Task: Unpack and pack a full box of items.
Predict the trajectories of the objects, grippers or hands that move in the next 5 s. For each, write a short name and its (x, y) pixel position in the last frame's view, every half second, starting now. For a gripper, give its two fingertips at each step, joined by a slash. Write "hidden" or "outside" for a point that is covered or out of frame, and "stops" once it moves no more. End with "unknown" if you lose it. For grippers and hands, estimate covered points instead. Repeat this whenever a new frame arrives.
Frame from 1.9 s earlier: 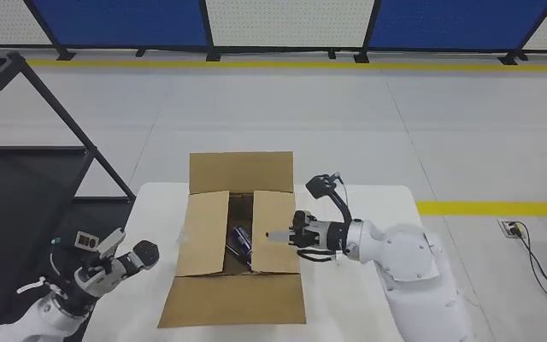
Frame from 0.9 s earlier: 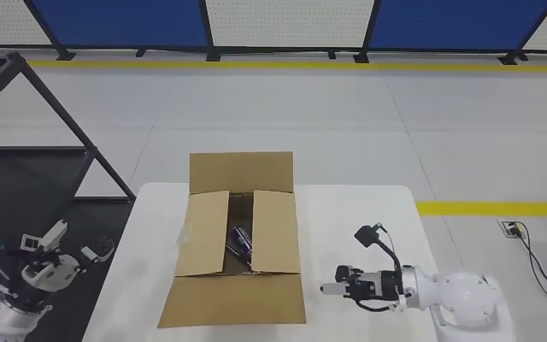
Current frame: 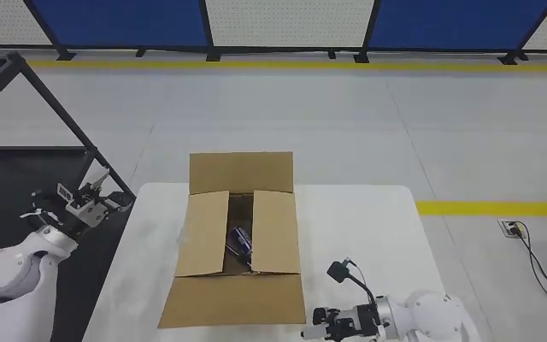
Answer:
robot's left gripper: (127, 198)/(104, 167) (153, 176)/(145, 146) (154, 174)/(150, 144) (175, 173)/(188, 152) (188, 170)/(200, 152) (183, 166)/(190, 152) (172, 164)/(177, 149) (178, 171)/(188, 152) (183, 171)/(195, 152) stops
robot's right gripper: (302, 335)/(316, 321) (291, 339)/(298, 322) (291, 331)/(296, 317) outside/(291, 339) outside outside outside/(286, 325) (317, 329)/(319, 327) (313, 338)/(316, 334) outside/(309, 339) outside/(311, 336)

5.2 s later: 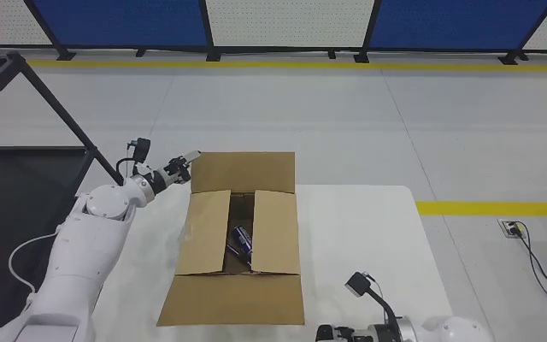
brown cardboard box: (238, 240) (238, 243) (238, 252) (242, 250) (246, 248) (250, 245) (253, 253) (256, 259) stops
dark blue can: (244, 239) (246, 239) (247, 239) (250, 243) (252, 246) (255, 249) (254, 252) (254, 255) hidden hidden hidden
robot's left gripper: (184, 172)/(199, 151) (195, 170)/(209, 150) (199, 171)/(210, 158) (198, 178)/(210, 167) (202, 185)/(211, 174) (197, 185)/(204, 179) (198, 199)/(205, 200) (211, 214)/(219, 216) (220, 218)/(230, 218) (221, 216)/(230, 214) (204, 206)/(211, 198)
robot's right gripper: outside/(318, 340) outside outside outside/(281, 338) outside/(276, 321) (258, 327)/(263, 300) (265, 310)/(269, 288) (268, 265)/(277, 261) (291, 245)/(301, 252) (280, 224)/(293, 234) (286, 214)/(298, 229)

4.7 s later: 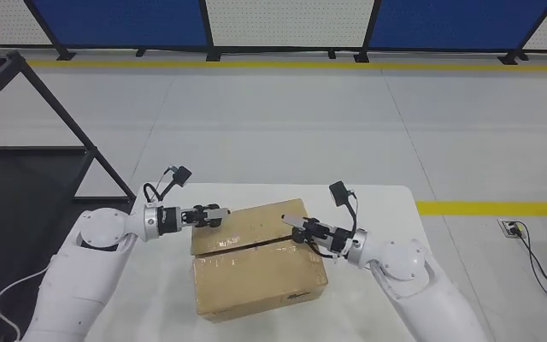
brown cardboard box: (256, 260) (256, 260) (258, 259) (262, 258) (266, 256) stops
robot's left gripper: (220, 214)/(228, 212) (189, 215)/(194, 201) (184, 224)/(186, 207) (196, 215)/(200, 198) (209, 207)/(216, 189) (188, 191)/(183, 170) (180, 236)/(182, 218) (178, 241)/(180, 222) (172, 249)/(175, 228) (176, 259)/(184, 231) (186, 257)/(202, 230)
robot's right gripper: (283, 216)/(295, 229) (288, 214)/(299, 230) (289, 214)/(299, 230) (289, 215)/(300, 230) (296, 217)/(305, 232) (296, 226)/(306, 237) (292, 220)/(303, 232) (288, 226)/(300, 236) (303, 216)/(312, 230) (313, 219)/(320, 235) (317, 221)/(322, 237)

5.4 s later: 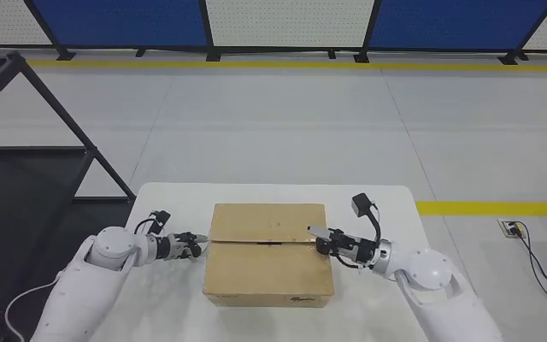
robot's left gripper: (198, 250)/(208, 237) (202, 248)/(211, 236) (207, 243)/(207, 243) (203, 237)/(203, 237) (201, 230)/(201, 230) (193, 232)/(193, 231) (178, 249)/(181, 218) (157, 258)/(159, 226) (150, 261)/(148, 230) (146, 262)/(139, 231) (142, 262)/(132, 233)
robot's right gripper: (309, 227)/(315, 240) (307, 226)/(313, 240) (308, 226)/(313, 240) (305, 226)/(311, 240) (305, 226)/(311, 240) (304, 227)/(311, 240) (301, 228)/(309, 240) (299, 229)/(307, 242) (298, 231)/(306, 243) stops

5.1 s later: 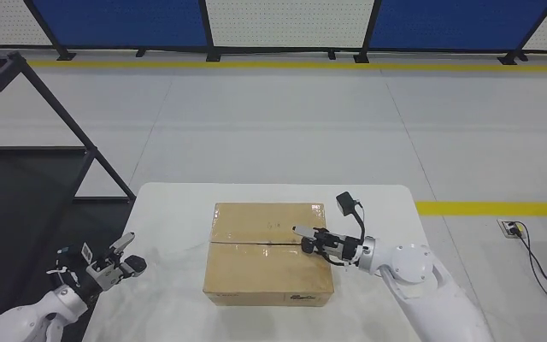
robot's left gripper: (142, 262)/(130, 233) (162, 268)/(154, 243) (188, 261)/(183, 236) (165, 262)/(156, 237) (160, 263)/(151, 243) (161, 265)/(156, 248) (177, 270)/(161, 255) (198, 270)/(176, 247) (198, 267)/(179, 242) (212, 267)/(193, 241) (201, 261)/(180, 235)
robot's right gripper: (294, 228)/(305, 242) (295, 229)/(306, 242) (297, 230)/(307, 243) (294, 230)/(306, 243) (290, 234)/(302, 245) (285, 236)/(299, 246) (286, 234)/(299, 244) stops

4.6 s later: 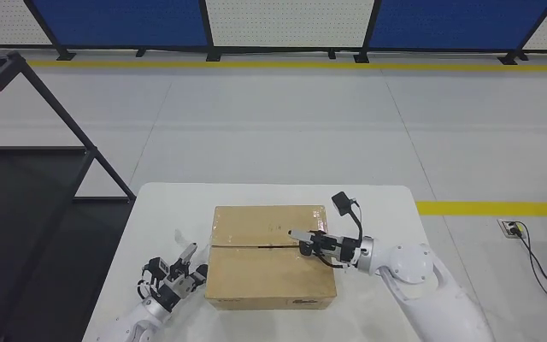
robot's left gripper: (211, 269)/(193, 243) (198, 257)/(175, 233) (176, 253)/(150, 237) (163, 256)/(136, 246) (155, 267)/(128, 260) (180, 278)/(163, 263) (208, 273)/(197, 250) (209, 259)/(192, 236) (188, 248)/(163, 233) (179, 242)/(151, 234) (185, 238)/(157, 235)

